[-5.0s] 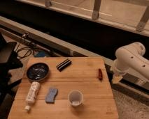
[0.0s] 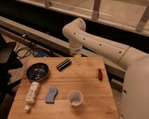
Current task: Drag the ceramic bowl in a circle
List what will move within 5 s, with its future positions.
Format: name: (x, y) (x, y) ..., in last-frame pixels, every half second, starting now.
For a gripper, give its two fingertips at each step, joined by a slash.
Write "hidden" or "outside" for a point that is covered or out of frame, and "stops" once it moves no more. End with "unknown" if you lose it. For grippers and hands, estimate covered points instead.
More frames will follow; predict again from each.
robot's right gripper: (78, 65)/(73, 52) (70, 65)/(66, 51) (68, 65)/(64, 51) (65, 65)/(60, 52) (56, 69)/(50, 57) (54, 72)/(47, 62) (51, 74)/(44, 64) (49, 76)/(43, 65) (47, 80)/(40, 69) (45, 80)/(40, 74) (43, 77)/(42, 76)

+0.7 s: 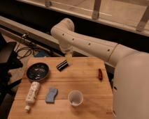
dark ceramic bowl: (38, 72) (38, 72) (37, 72) (37, 72) (37, 71) (37, 71) (37, 71) (37, 71) (37, 71) (38, 70) (42, 70)
robot's right gripper: (71, 65)/(66, 51) (66, 65)/(62, 51) (61, 67)/(56, 54) (54, 70)/(48, 59) (53, 72)/(47, 61) (52, 74)/(45, 64) (48, 77)/(41, 67) (47, 81)/(39, 71) (44, 79)/(41, 75) (45, 76)/(45, 75) (50, 75)/(49, 75)

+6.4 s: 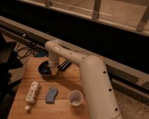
dark ceramic bowl: (49, 69) (49, 69) (48, 69) (47, 68) (46, 68) (46, 66) (43, 66) (40, 69) (44, 68) (48, 66) (49, 66)
robot's right gripper: (54, 77)/(52, 73) (56, 78)/(51, 72) (53, 77)/(51, 75) (50, 77)/(50, 77) (50, 77)/(50, 76) (52, 72)/(51, 71) (47, 71)/(46, 70) (46, 75)/(46, 75) (53, 75)/(52, 74) (57, 72)/(57, 71) (52, 70)/(52, 70)

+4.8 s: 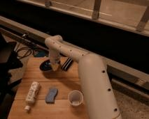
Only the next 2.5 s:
dark ceramic bowl: (50, 65) (49, 66) (48, 68) (47, 69) (47, 70) (46, 71)
robot's right gripper: (54, 71)/(54, 70) (48, 71)/(48, 70) (46, 76)/(45, 75) (51, 79)/(50, 78) (52, 81)/(47, 76) (53, 75)/(51, 73)

